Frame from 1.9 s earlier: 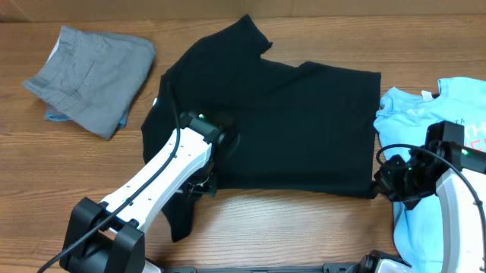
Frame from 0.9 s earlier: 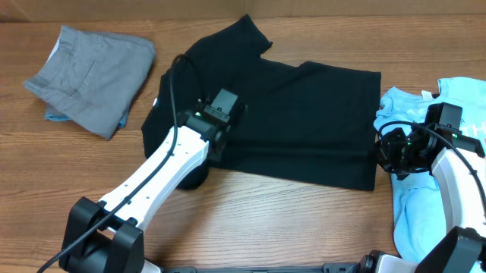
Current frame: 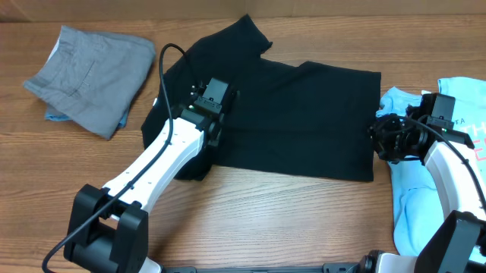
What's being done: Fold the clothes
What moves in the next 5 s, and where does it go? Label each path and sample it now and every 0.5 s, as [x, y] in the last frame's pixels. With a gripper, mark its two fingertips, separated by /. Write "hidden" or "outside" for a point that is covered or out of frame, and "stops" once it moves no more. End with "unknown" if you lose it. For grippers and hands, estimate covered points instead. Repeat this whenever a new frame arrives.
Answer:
robot's left gripper: [185, 124]/[197, 127] [169, 136]/[195, 143] [185, 171]/[202, 176] [183, 175]/[200, 179] [192, 169]/[197, 170] [181, 168]/[182, 169] [171, 110]/[173, 111] [153, 142]/[177, 145] [154, 150]/[171, 145] [160, 159]/[173, 155] [164, 157]/[172, 154]
robot's right gripper: [361, 128]/[370, 143] [353, 139]/[365, 155] [352, 141]/[365, 157] [352, 143]/[366, 159] [352, 143]/[366, 160] [353, 144]/[366, 160] [353, 144]/[367, 160] [351, 147]/[366, 164] stops

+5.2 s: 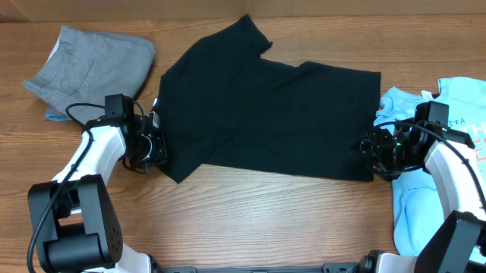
robot's left gripper: [168, 158]/[171, 156] [165, 144]/[166, 144] [156, 111]/[156, 111] [146, 100]/[159, 97] [134, 129]/[156, 124] [135, 136]/[158, 131] [138, 132]/[163, 126] [162, 128]/[185, 126] [167, 123]/[187, 122] [162, 126]/[182, 123] [155, 130]/[173, 126]
robot's right gripper: [351, 148]/[366, 166] [351, 148]/[366, 166] [351, 147]/[366, 165] [351, 147]/[366, 165] [359, 155]/[379, 177] [354, 176]/[360, 184] [361, 198]/[361, 198] [360, 193]/[366, 202] [362, 186]/[369, 195] [361, 181]/[369, 190] [361, 182]/[369, 190]

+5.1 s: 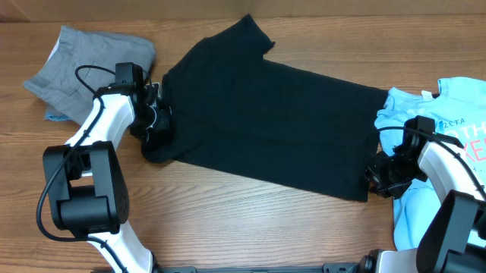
robot's left gripper: [157, 129]/[173, 126] [162, 122]/[173, 120] [162, 124]/[173, 122] [168, 126]/[170, 126] [164, 107]/[166, 106] [166, 101]/[166, 101] [168, 82]/[168, 82] [155, 99]/[176, 94] [142, 115]/[162, 112] [161, 125]/[162, 125] [158, 116]/[159, 116]
robot's right gripper: [361, 181]/[369, 190] [361, 181]/[369, 190] [361, 181]/[369, 190] [361, 181]/[369, 190] [361, 181]/[369, 190] [361, 181]/[369, 190] [361, 178]/[370, 187] [360, 174]/[372, 186] [358, 172]/[374, 189] [358, 174]/[373, 191] [355, 189]/[363, 199]

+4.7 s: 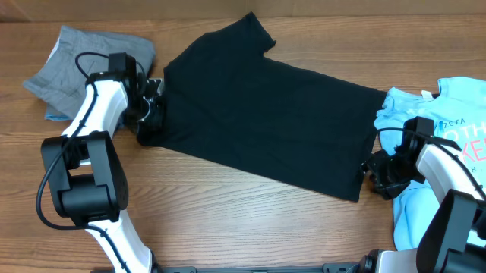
black t-shirt: [264, 113] [264, 113] [266, 118] [267, 119] stops
robot's left gripper: [161, 124]/[161, 124] [158, 116]/[159, 116] [158, 106]/[159, 106] [145, 105]/[163, 106] [155, 124]/[163, 126] [147, 120]/[162, 122] [159, 133]/[163, 134] [156, 113]/[156, 114] [149, 107]/[161, 111] [150, 123]/[160, 127] [151, 129]/[151, 129]
robot's right gripper: [358, 175]/[371, 190] [352, 195]/[359, 203] [358, 215]/[358, 215] [360, 215]/[360, 215] [360, 215]/[360, 215] [360, 215]/[360, 215] [360, 214]/[360, 215] [363, 217]/[363, 217] stops

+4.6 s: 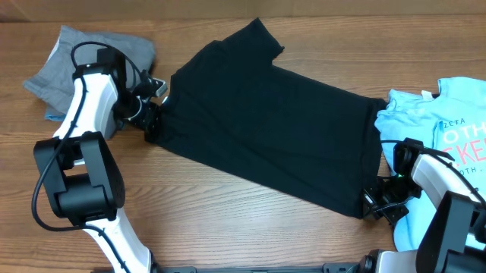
black t-shirt: [270, 121] [270, 121] [270, 122] [270, 123] [270, 123] [270, 123] [270, 123] [266, 124] [260, 124] stops
robot's left gripper: [150, 124]/[159, 127] [148, 127]/[148, 127] [133, 115]/[149, 118] [149, 135]/[156, 136] [146, 128]/[147, 128] [132, 121]/[148, 124] [148, 126]/[158, 127] [143, 145]/[143, 145] [134, 149]/[135, 149] stops
robot's right gripper: [364, 218]/[365, 218] [366, 219]/[366, 219] [368, 220]/[368, 221] [368, 220]/[370, 222] [369, 220]/[369, 222] [367, 219]/[373, 226] [367, 208]/[380, 224] [371, 184]/[385, 198] [359, 162]/[370, 171] [350, 169]/[358, 175] [350, 168]/[358, 173]

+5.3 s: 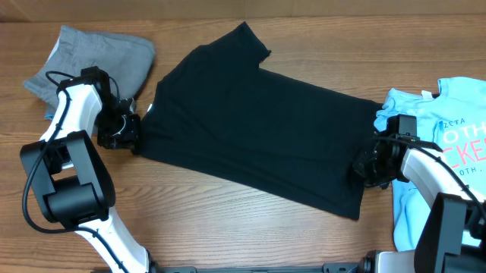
robot's left gripper: [136, 147]/[137, 147] [134, 147]/[139, 146] [132, 147]/[146, 144] [154, 107]/[157, 107] [195, 114]/[195, 114] [186, 115]/[186, 115] [186, 115]/[186, 115] [179, 113]/[192, 113] [162, 107]/[179, 107] [159, 111]/[181, 111] [160, 128]/[177, 126]
robot's right gripper: [352, 172]/[352, 173] [363, 174]/[363, 174] [374, 177]/[374, 178] [375, 175]/[375, 175] [374, 175]/[374, 175] [374, 171]/[374, 171] [378, 171]/[378, 171] [378, 173]/[385, 180] [366, 170]/[372, 175] [355, 213]/[355, 213] [378, 190]/[380, 192]

